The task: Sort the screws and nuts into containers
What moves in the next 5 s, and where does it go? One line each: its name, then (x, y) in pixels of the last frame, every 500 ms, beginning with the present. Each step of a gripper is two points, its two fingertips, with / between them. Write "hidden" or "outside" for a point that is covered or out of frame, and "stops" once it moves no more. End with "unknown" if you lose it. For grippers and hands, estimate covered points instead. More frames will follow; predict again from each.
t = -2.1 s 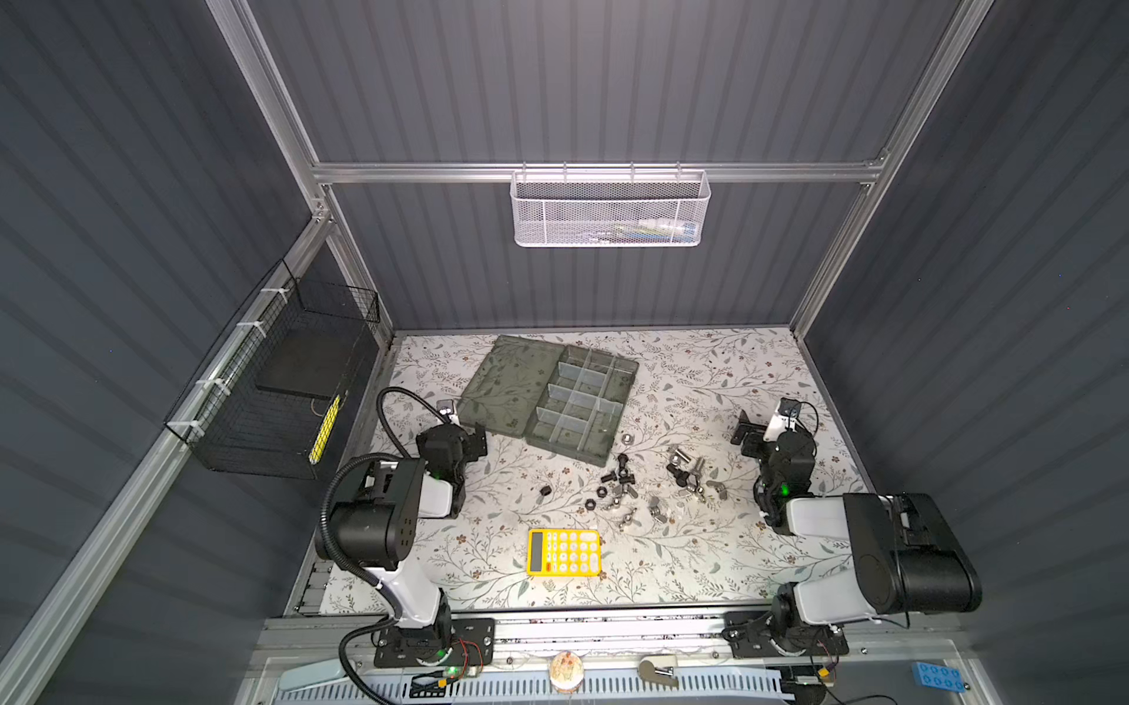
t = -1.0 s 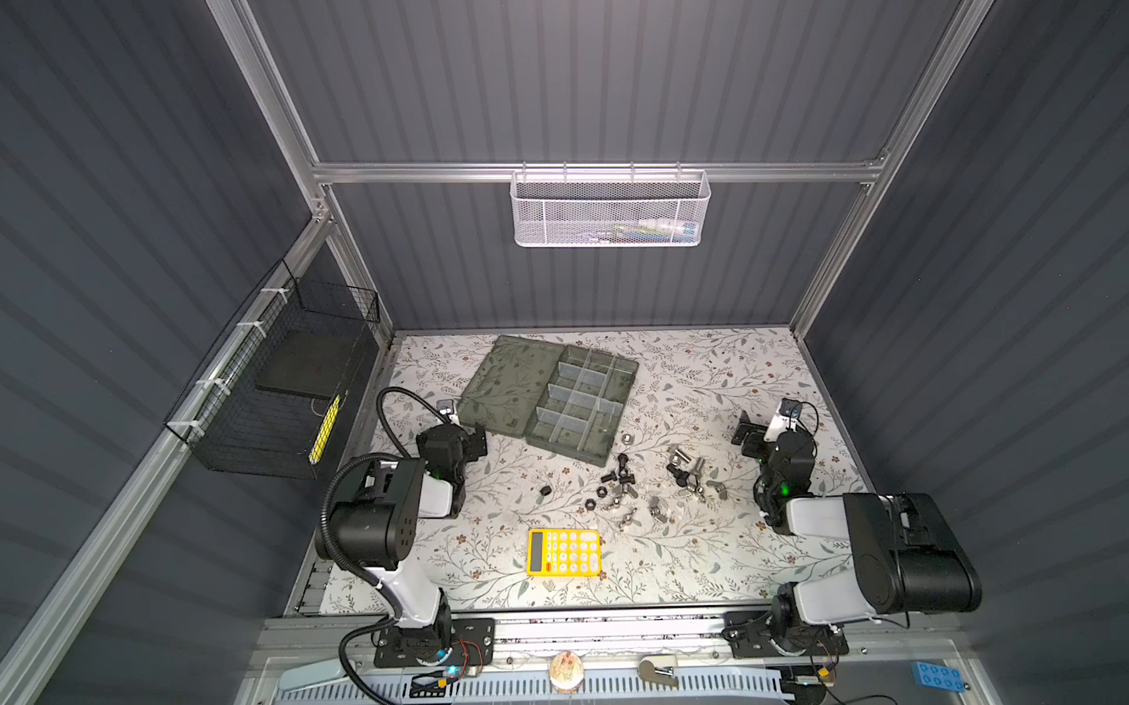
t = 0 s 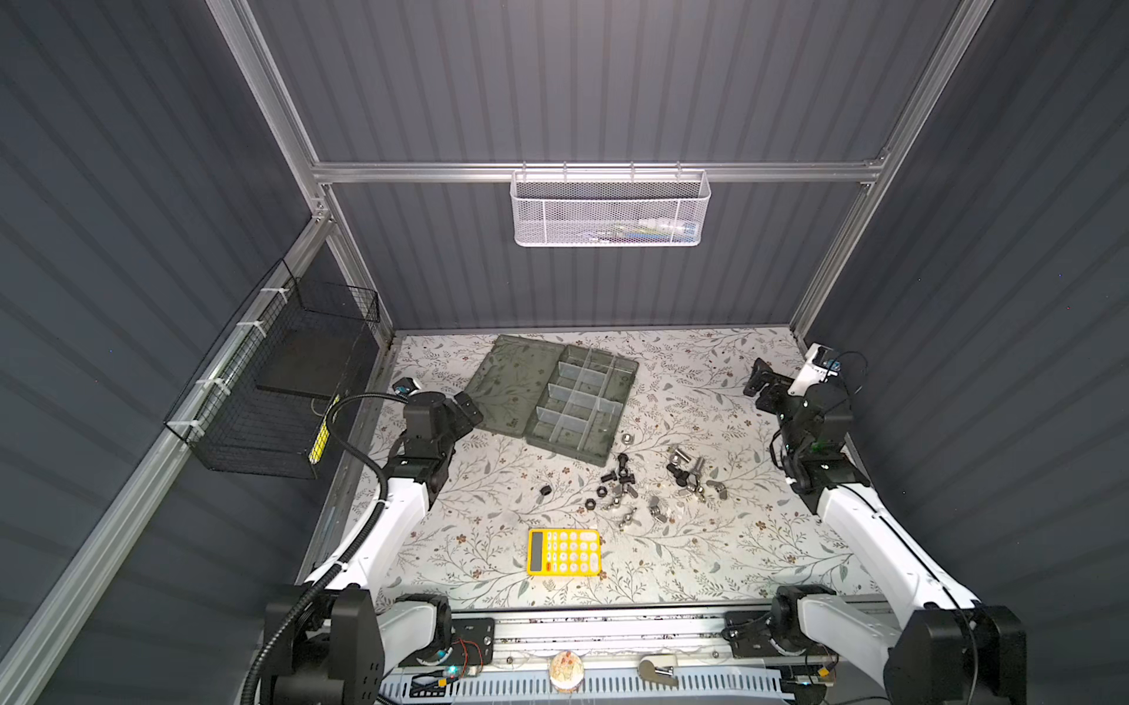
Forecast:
silver bolt: (679, 453) (679, 453) (679, 453) (679, 453) (678, 451) (673, 443) (669, 435) (654, 402) (628, 381) stops
robot's left gripper: (431, 423)/(468, 398) (524, 422)/(561, 407) (574, 442)/(615, 437) (576, 448)/(618, 444) (575, 447)/(617, 444) (578, 439)/(620, 439) (573, 431)/(616, 434) (565, 407)/(610, 415) (562, 391)/(608, 399) (552, 388)/(598, 394) (555, 392)/(599, 400)
robot's right gripper: (756, 362)/(802, 377) (700, 424)/(742, 435) (677, 442)/(708, 441) (665, 452)/(686, 451) (667, 450)/(680, 449) (668, 450)/(679, 449) (660, 436)/(670, 436) (643, 394)/(653, 394) (616, 367)/(625, 370) (611, 378)/(620, 381) (608, 373)/(621, 378)

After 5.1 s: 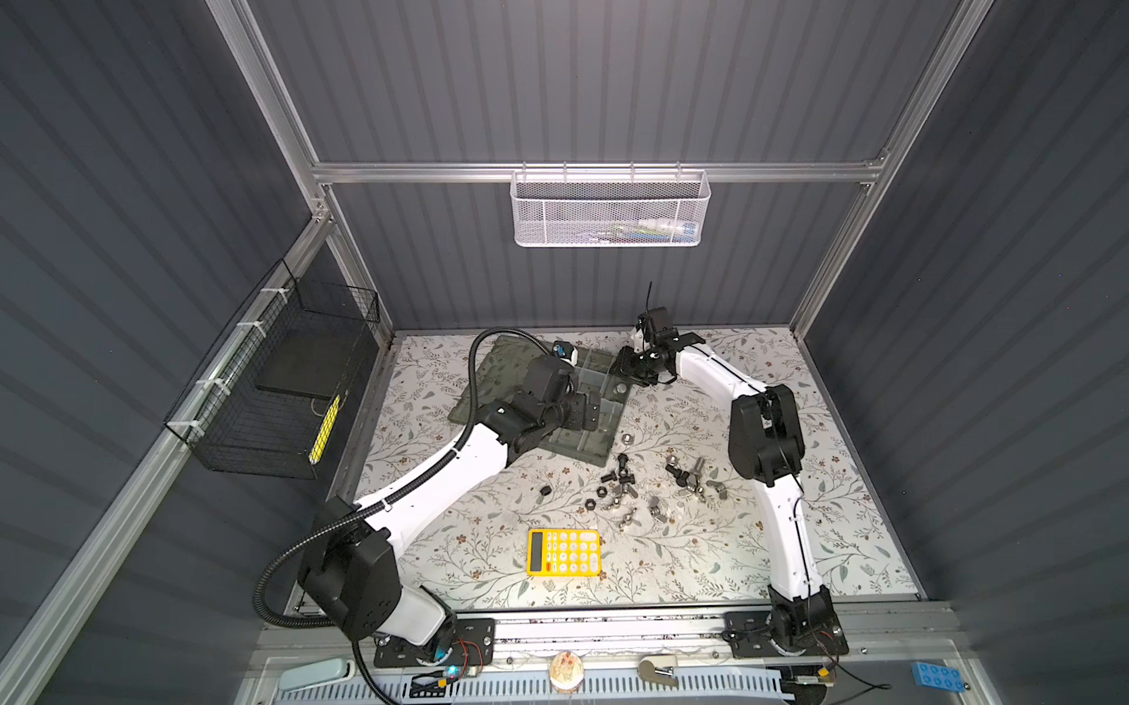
silver bolt: (697, 469) (697, 469) (697, 469) (697, 469) (697, 469) (696, 469) (696, 469) (692, 464) (685, 452) (658, 405) (629, 374)
robot's left gripper: (553, 394)/(597, 401) (551, 394)/(596, 402) (550, 391)/(596, 400) (565, 398)/(610, 407) (591, 408)/(634, 418) (608, 428)/(650, 440) (612, 430)/(654, 443) (610, 428)/(652, 441) (597, 422)/(640, 434) (585, 398)/(631, 414) (581, 382)/(626, 400)
robot's right gripper: (608, 372)/(622, 378) (609, 354)/(639, 364) (632, 365)/(670, 372) (686, 408)/(727, 420) (684, 439)/(724, 449) (687, 455)/(718, 464) (688, 461)/(706, 467) (693, 462)/(699, 464) (684, 448)/(690, 449) (651, 390)/(657, 392) (624, 360)/(629, 362)

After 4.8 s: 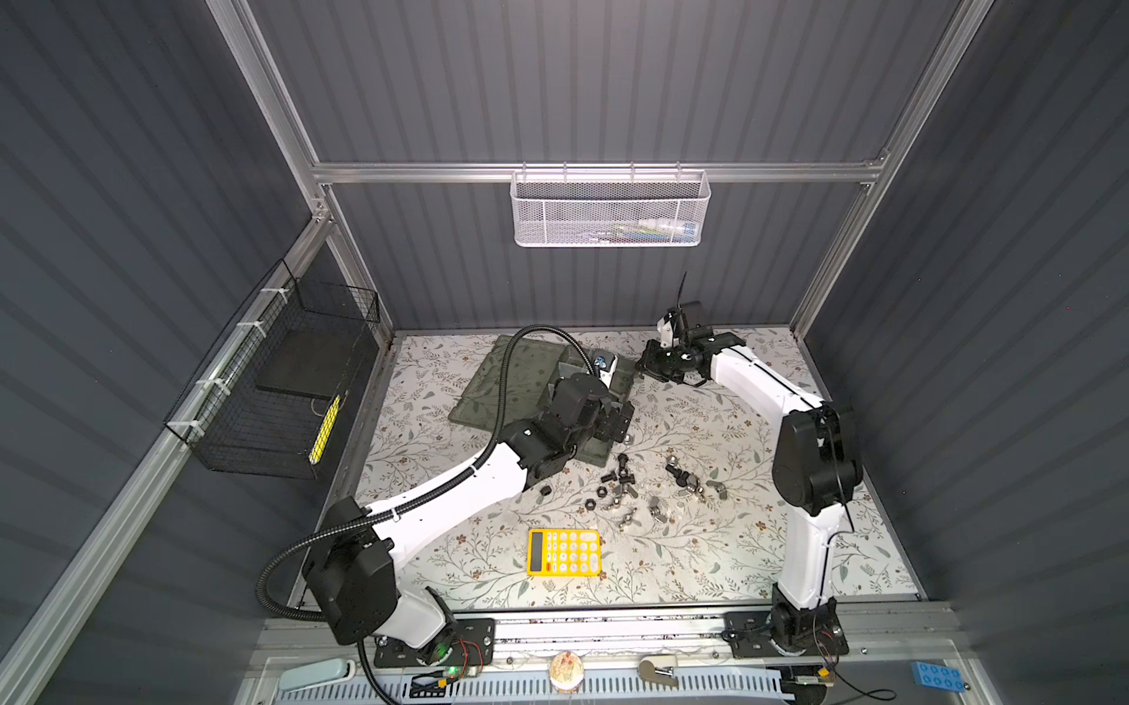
silver bolt: (639, 374) (616, 374) stops
robot's left gripper: (583, 386)/(629, 405) (566, 380)/(611, 392) (570, 394)/(613, 405) (576, 407)/(618, 416) (580, 418)/(622, 425) (577, 435)/(619, 439) (582, 469)/(622, 465) (593, 484)/(622, 481) (600, 481)/(623, 481) stops
robot's right gripper: (634, 367)/(639, 369) (613, 369)/(618, 371) (607, 376)/(613, 379) (607, 375)/(619, 380) (608, 365)/(640, 376) (625, 379)/(662, 388) (648, 433)/(688, 439) (657, 450)/(696, 455) stops

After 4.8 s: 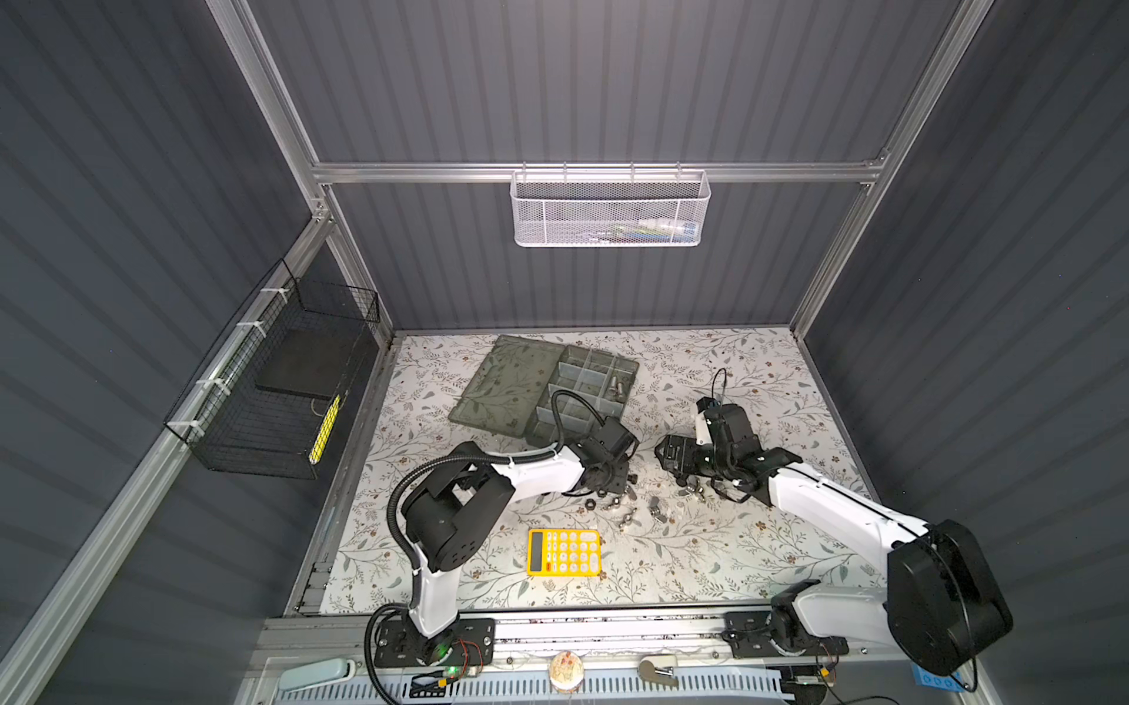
robot's left gripper: (603, 475)/(623, 480) (605, 476)/(617, 479) (600, 479)/(610, 483) (604, 470)/(614, 473) (617, 446)/(627, 448) (607, 408)/(616, 408) (600, 425)/(609, 426) (594, 429)/(611, 431) (588, 405)/(628, 408) (589, 413)/(629, 413) (592, 444)/(627, 443)
robot's right gripper: (656, 451)/(693, 457) (656, 450)/(693, 457) (656, 449)/(693, 456) (653, 443)/(689, 450) (648, 431)/(682, 434) (646, 427)/(679, 433) (644, 430)/(677, 437) (644, 430)/(677, 437) (653, 436)/(691, 443) (659, 459)/(690, 461) (663, 469)/(683, 470)

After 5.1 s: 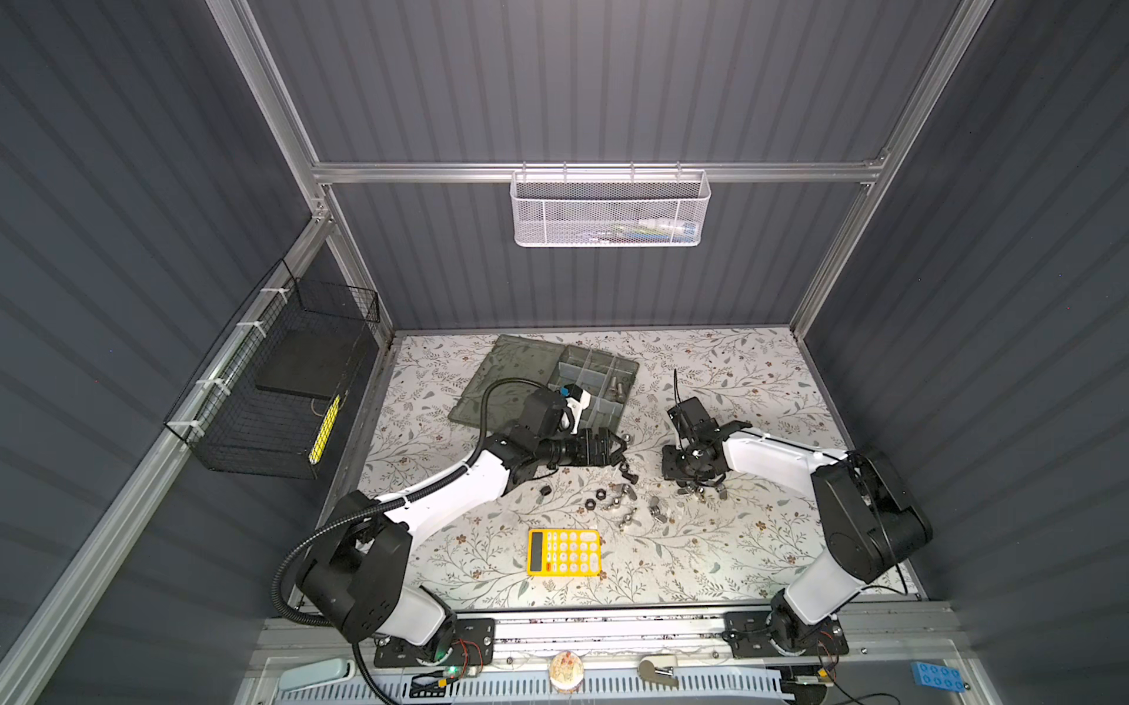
robot's left gripper: (592, 448)/(626, 447) (589, 458)/(623, 458) (582, 460)/(615, 463) (578, 454)/(612, 461) (578, 460)/(611, 469) (579, 459)/(612, 470) (573, 457)/(608, 469) (555, 453)/(594, 463) stops
robot's right gripper: (662, 471)/(682, 472) (663, 472)/(677, 472) (660, 469)/(672, 468) (647, 464)/(668, 466) (655, 460)/(671, 462) (663, 459)/(669, 460) (660, 456)/(665, 457) (627, 419)/(632, 420) (598, 410)/(603, 411) stops

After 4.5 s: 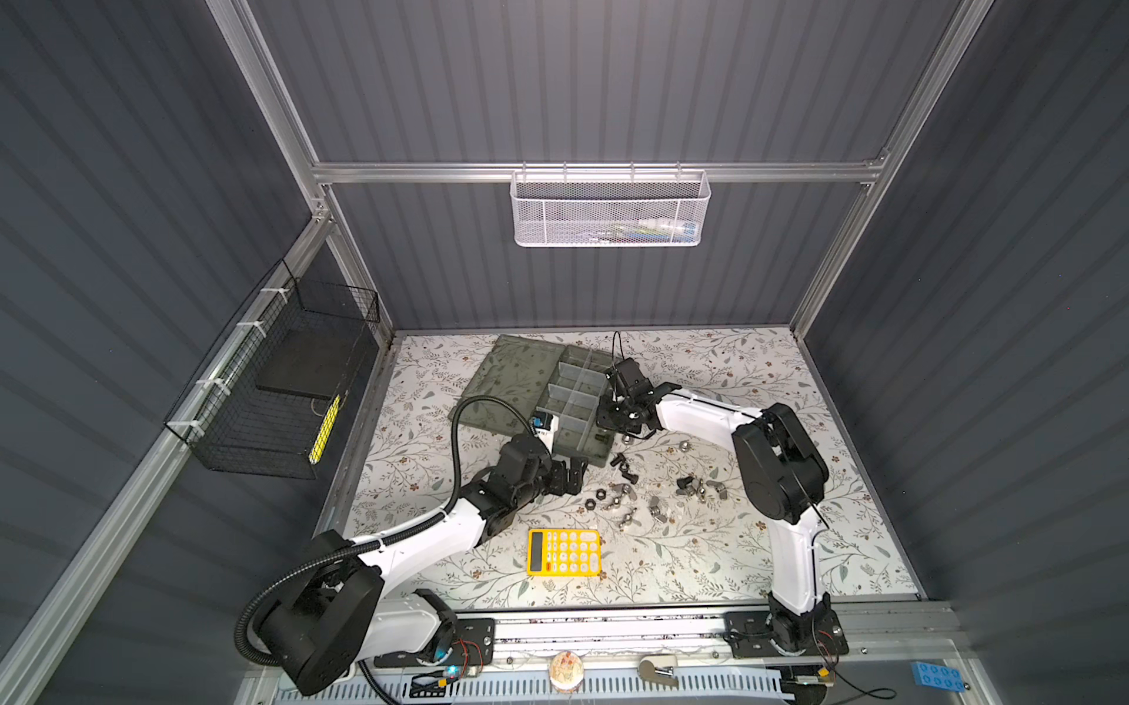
robot's left gripper: (547, 453)/(587, 462) (547, 453)/(587, 462) (548, 454)/(588, 463) (539, 450)/(581, 457) (562, 434)/(608, 446) (550, 437)/(598, 449) (533, 445)/(582, 456) (550, 459)/(595, 476) (584, 457)/(625, 479) (599, 465)/(623, 476) (609, 464)/(626, 471)
robot's right gripper: (599, 420)/(603, 421) (593, 418)/(602, 420) (592, 414)/(606, 417) (604, 402)/(631, 408) (632, 415)/(673, 423) (612, 433)/(648, 441) (570, 437)/(605, 443) (563, 437)/(598, 441) (636, 428)/(673, 434) (655, 449)/(693, 451) (648, 456)/(683, 458)

